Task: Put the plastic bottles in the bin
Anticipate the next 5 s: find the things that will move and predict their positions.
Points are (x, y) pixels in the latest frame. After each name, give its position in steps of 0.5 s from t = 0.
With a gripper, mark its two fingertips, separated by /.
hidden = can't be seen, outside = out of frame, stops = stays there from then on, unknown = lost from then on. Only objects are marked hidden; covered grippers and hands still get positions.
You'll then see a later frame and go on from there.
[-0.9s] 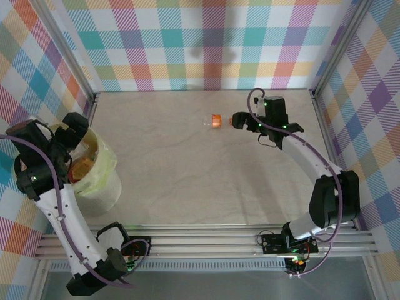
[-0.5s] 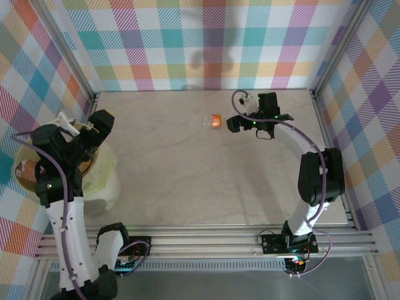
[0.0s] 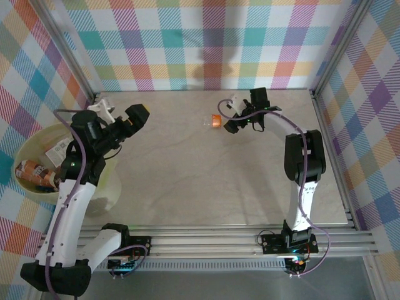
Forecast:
clear bottle with orange label and cap: (217, 121) (217, 121) (217, 122) (218, 123) (222, 109) (223, 108) (216, 114) (211, 115) (196, 117) (164, 120) (110, 125)
robot's left gripper: (134, 121)/(149, 111) (139, 122)/(155, 113) (138, 122)/(155, 113) (152, 123)/(169, 115) (169, 122)/(186, 116) (195, 120)/(212, 118) (209, 113)/(224, 111) (210, 112)/(220, 110) (192, 110)/(203, 109) (165, 116)/(178, 115) (101, 115)/(119, 113)
robot's right gripper: (227, 123)/(238, 108) (226, 124)/(232, 108) (226, 129)/(229, 118) (231, 133)/(233, 128) (233, 120)/(237, 116) (230, 128)/(234, 125) (219, 135)/(222, 133) (215, 140)/(221, 136) (221, 140)/(235, 132) (230, 130)/(249, 126) (233, 127)/(253, 126)

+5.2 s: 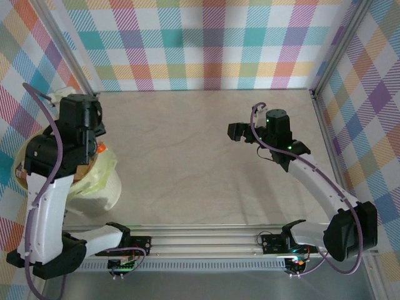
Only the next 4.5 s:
clear bottle with orange label and cap: (88, 127) (81, 141) (87, 154) (87, 154) (86, 157) (84, 162) stops
robot's left gripper: (69, 122)/(88, 118) (62, 139)/(81, 136) (64, 139)/(93, 133) (98, 123)/(122, 115) (90, 132)/(115, 120) (89, 130)/(113, 117) (143, 116)/(161, 114) (145, 132)/(168, 131) (125, 149)/(147, 148) (124, 150)/(145, 148)
robot's right gripper: (232, 125)/(251, 125) (231, 124)/(251, 124) (231, 125)/(250, 124) (236, 124)/(256, 124) (238, 123)/(259, 124) (239, 123)/(260, 124) (253, 126)/(275, 128) (282, 139)/(304, 147) (268, 147)/(288, 149) (267, 144)/(288, 145)

